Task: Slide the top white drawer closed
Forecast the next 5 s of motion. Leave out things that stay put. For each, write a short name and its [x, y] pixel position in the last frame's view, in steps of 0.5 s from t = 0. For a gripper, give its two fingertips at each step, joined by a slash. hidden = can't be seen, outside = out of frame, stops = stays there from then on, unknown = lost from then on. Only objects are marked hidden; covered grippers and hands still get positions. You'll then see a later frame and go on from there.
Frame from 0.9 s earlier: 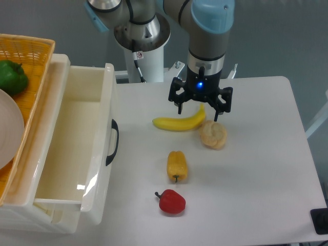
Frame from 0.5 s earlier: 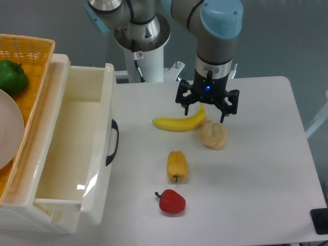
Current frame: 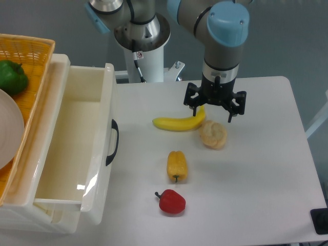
top white drawer with black handle: [78, 142] [78, 142] [78, 142] [78, 142] [78, 142] [78, 142] [78, 142] [77, 142] [77, 142] [74, 141] [68, 141]
gripper: [228, 119]/[196, 114] [233, 122]/[202, 118] [220, 132]/[190, 131] [204, 147]/[174, 147] [189, 155]/[159, 154] [178, 158]/[149, 156] [170, 160]/[140, 157] [160, 162]/[131, 159] [156, 163]/[127, 159] [154, 162]/[124, 158] [148, 163]/[118, 158]

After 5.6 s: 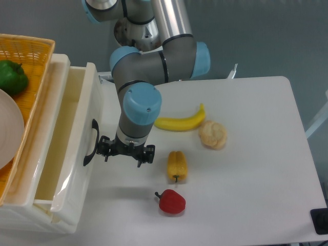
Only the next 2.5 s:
top white drawer with black handle: [60, 141] [51, 141] [48, 140] [45, 140] stops
gripper: [138, 164]/[108, 159] [128, 164]/[98, 158] [125, 163]/[95, 156] [121, 163]/[91, 156] [138, 167]/[107, 160] [176, 157]/[146, 148]

